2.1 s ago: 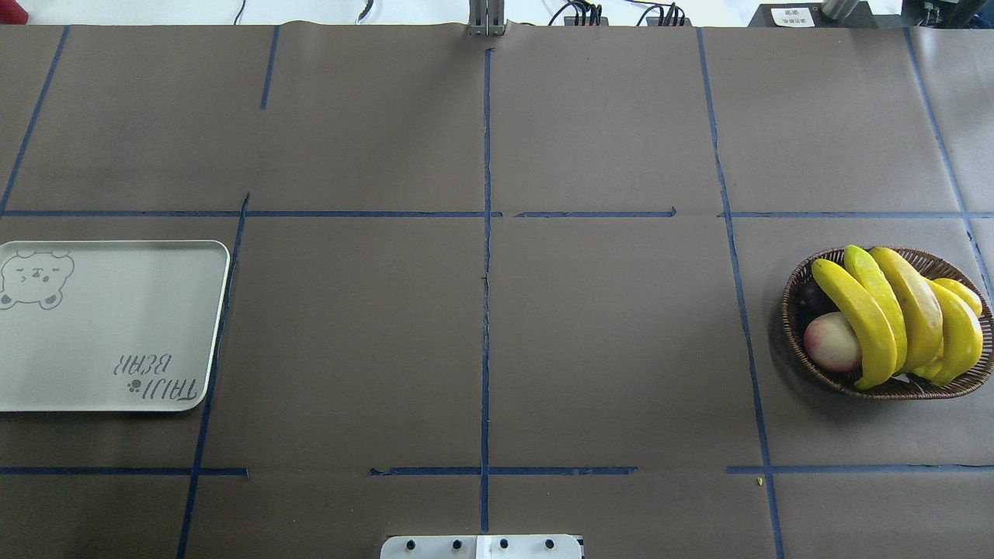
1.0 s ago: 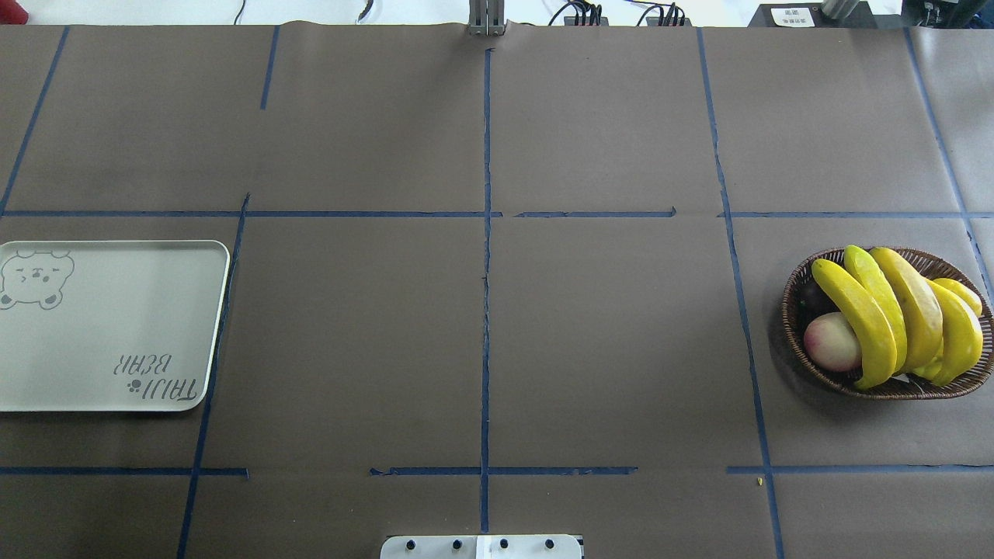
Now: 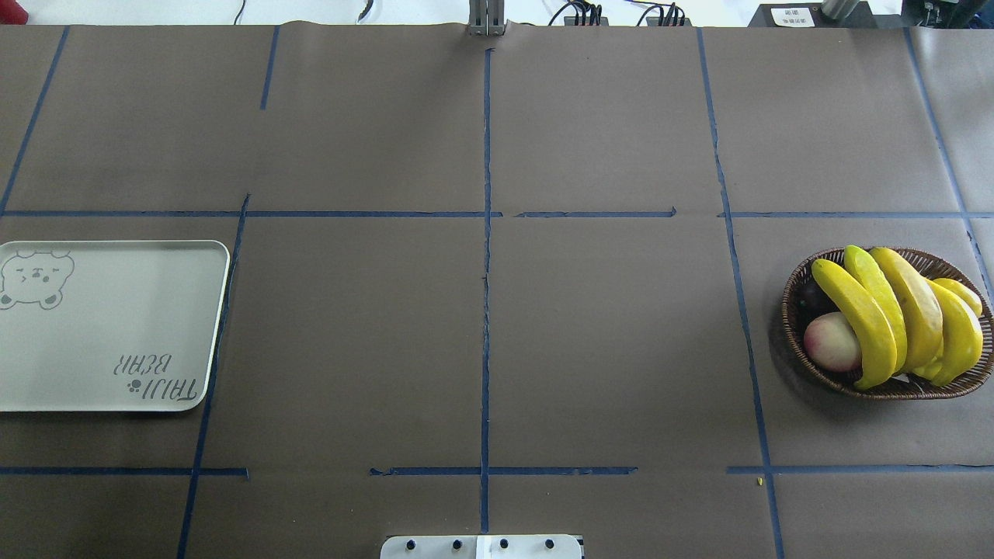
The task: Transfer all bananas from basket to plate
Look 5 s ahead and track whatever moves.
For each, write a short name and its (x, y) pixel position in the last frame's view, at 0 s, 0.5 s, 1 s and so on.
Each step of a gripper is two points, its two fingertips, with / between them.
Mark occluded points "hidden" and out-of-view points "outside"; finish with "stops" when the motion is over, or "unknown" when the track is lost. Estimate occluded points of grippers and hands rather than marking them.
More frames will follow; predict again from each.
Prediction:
yellow banana: (862, 318) (862, 318) (862, 318) (862, 318) (862, 318) (862, 318) (862, 318) (867, 313) (888, 291) (880, 276) (725, 232)
robot's right gripper: outside outside (970, 235)/outside (911, 308)/(975, 303) (866, 339)/(928, 328) (854, 345)/(913, 333) (849, 345)/(903, 334) (864, 339)/(885, 334) (890, 314)/(913, 311) (862, 286)/(882, 286) (703, 239)/(724, 244)

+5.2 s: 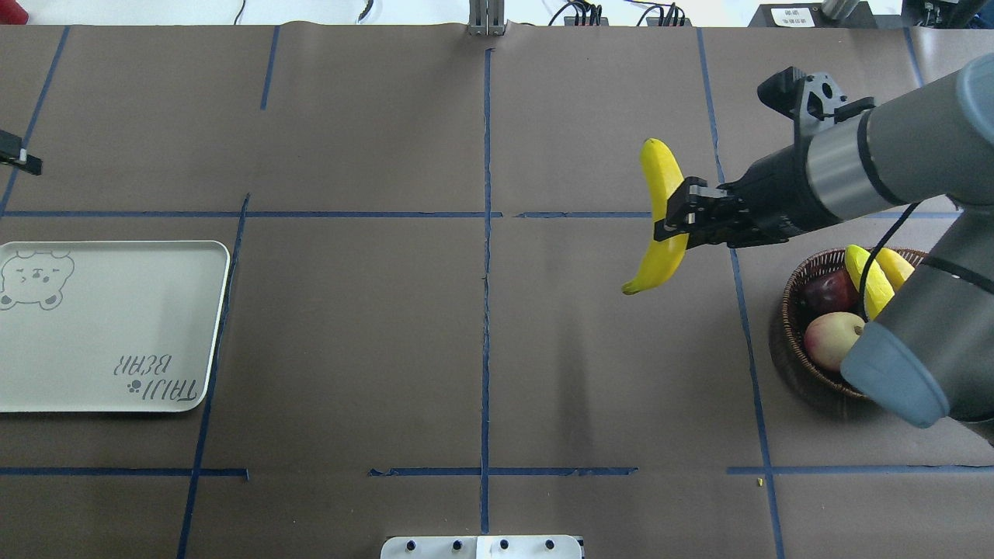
yellow banana: (665, 216) (554, 237) (487, 279) (466, 297) (460, 298) (460, 298) (462, 297) (469, 304) (399, 289) (303, 266) (154, 278)
robot's left gripper: outside/(30, 169) (163, 164)/(204, 132) (313, 181)/(356, 133) (398, 216)/(444, 167) (434, 246)/(482, 200) (450, 280)/(501, 236) (467, 278)/(490, 259) (468, 275)/(485, 259) (411, 242)/(427, 227) (233, 236)/(249, 227) (58, 272)/(76, 268)
robot's right gripper: (656, 234)/(677, 241) (536, 260)/(559, 268) (470, 317)/(494, 321) (449, 332)/(473, 335) (446, 333)/(470, 336) (446, 332)/(470, 335) (446, 331)/(471, 335) (433, 336)/(482, 345) (441, 317)/(508, 332) (523, 274)/(593, 295) (607, 254)/(677, 269)

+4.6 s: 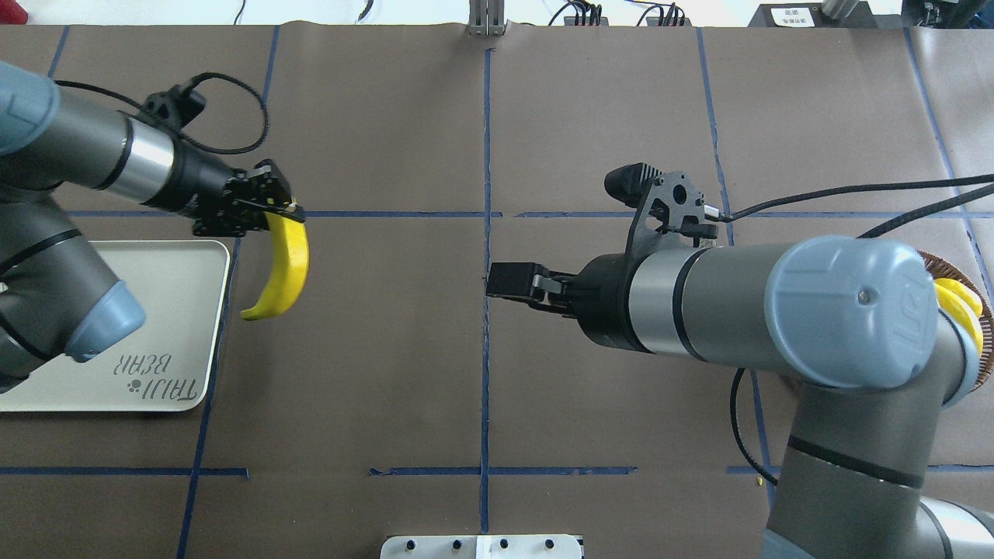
yellow banana: (284, 261) (121, 282) (16, 300) (29, 309) stops
robot's left gripper: (189, 243)/(206, 236) (40, 276)/(59, 272) (12, 281)/(31, 277) outside/(46, 270) (16, 273)/(73, 259) (57, 259)/(113, 239) (82, 257)/(137, 235) (94, 257)/(149, 234) (102, 260)/(157, 238) stops
robot's right gripper: (544, 268)/(615, 288) (618, 254)/(689, 267) (634, 254)/(704, 263) (651, 250)/(722, 258) (765, 246)/(836, 243) (867, 279)/(937, 269) (918, 309)/(983, 303) (963, 310)/outside (965, 314)/outside (946, 327)/outside (945, 335)/(992, 340)

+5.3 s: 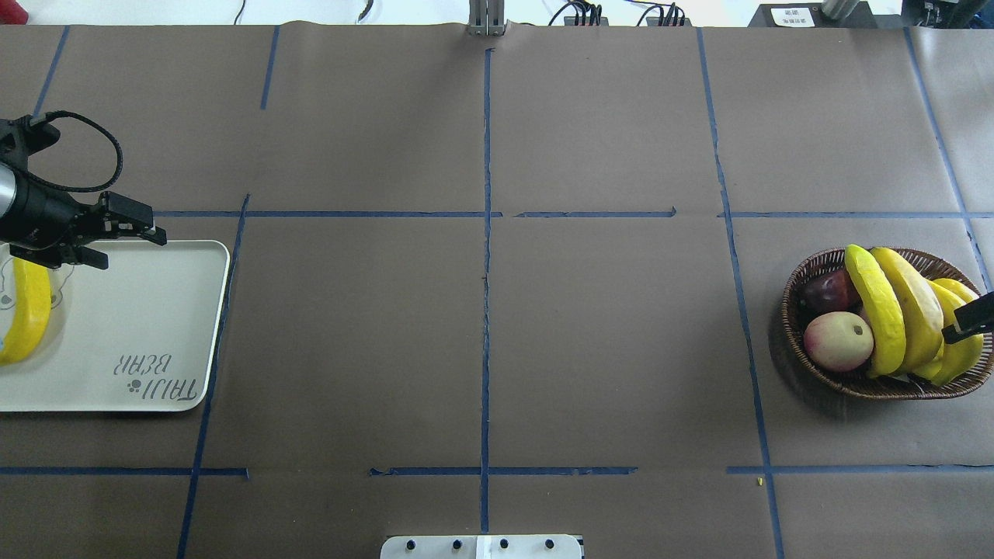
curved yellow banana: (955, 328) (955, 328) (957, 318) (934, 290) (884, 249) (834, 207) (764, 195) (667, 223) (570, 251) (533, 262) (531, 263)
robot's left gripper: (109, 261)/(163, 240) (110, 261)/(164, 239) (111, 260)/(165, 238) (112, 259)/(166, 238) (113, 258)/(167, 237) (136, 252)/(190, 229) (221, 237)/(271, 205) (315, 218)/(360, 168) (412, 224)/(454, 161) (476, 231)/(517, 168) (500, 250)/(539, 192)
robot's right gripper: (947, 337)/outside (950, 340)/(992, 344) (960, 341)/(983, 344) (985, 320)/outside outside (910, 221)/(934, 224) (723, 222)/(746, 230) (584, 274)/(606, 281) (537, 303)/(560, 309) (525, 306)/(548, 311) (523, 304)/(546, 310)

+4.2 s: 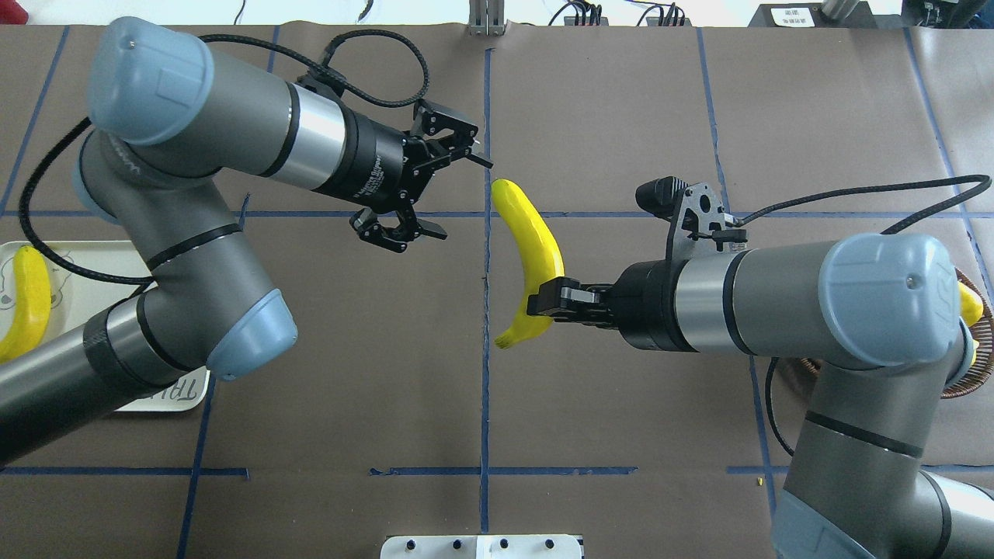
curved yellow banana: (534, 261) (532, 262) (530, 264) (528, 265) (501, 253) (326, 265) (170, 291) (102, 310) (70, 315) stops
robot's left gripper: (440, 229)/(482, 166) (485, 234)/(526, 171) (504, 258)/(543, 201) (518, 245)/(536, 220) (499, 230)/(515, 206) (347, 221)/(363, 204) (151, 273)/(171, 264) (85, 298)/(107, 291) (76, 296)/(98, 290) (59, 294)/(91, 288) (53, 288)/(112, 282)
robot's right gripper: (531, 305)/(554, 311) (523, 306)/(546, 311) (523, 303)/(547, 309) (522, 302)/(551, 309) (515, 298)/(576, 312) (551, 273)/(616, 292) (604, 247)/(670, 266) (631, 238)/(699, 250) (631, 237)/(700, 248) (633, 235)/(701, 247) (653, 241)/(721, 251)

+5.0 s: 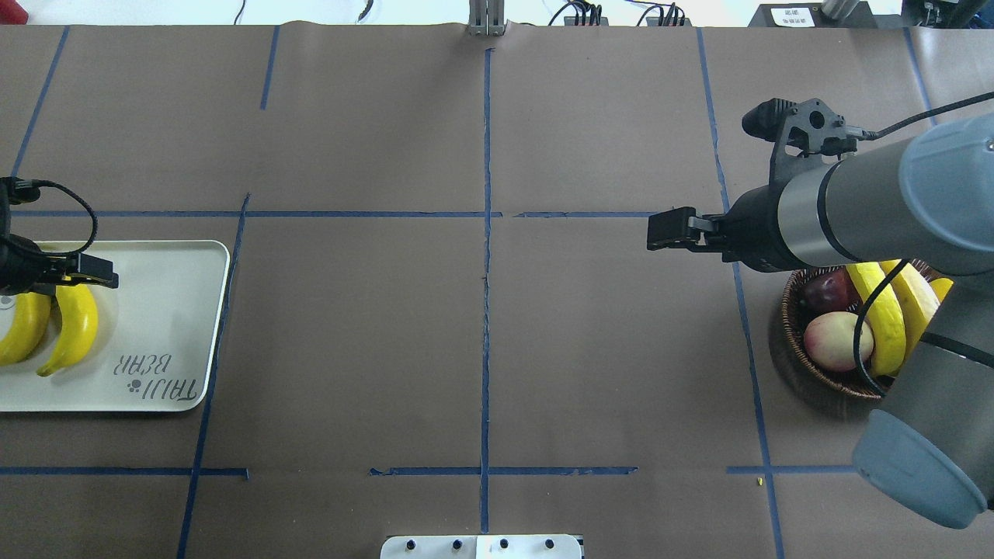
pale yellow banana: (915, 306) (915, 306) (915, 306) (915, 306) (915, 306) (915, 306) (915, 306) (915, 306) (915, 306) (923, 300) (947, 283)
robot's left gripper: (54, 288)/(113, 281) (136, 264)/(192, 243) (230, 263)/(284, 237) (269, 277)/(324, 252) (277, 285)/(332, 262) stops
robot's right gripper: (656, 242)/(724, 252) (778, 263)/(847, 261) (913, 272)/(974, 268) (940, 292)/outside (932, 305)/(987, 301) (917, 321)/(965, 316) (912, 331)/(955, 326) (915, 336)/(956, 332) (918, 338)/(958, 335) (922, 336)/(948, 334) (947, 318)/(968, 317)

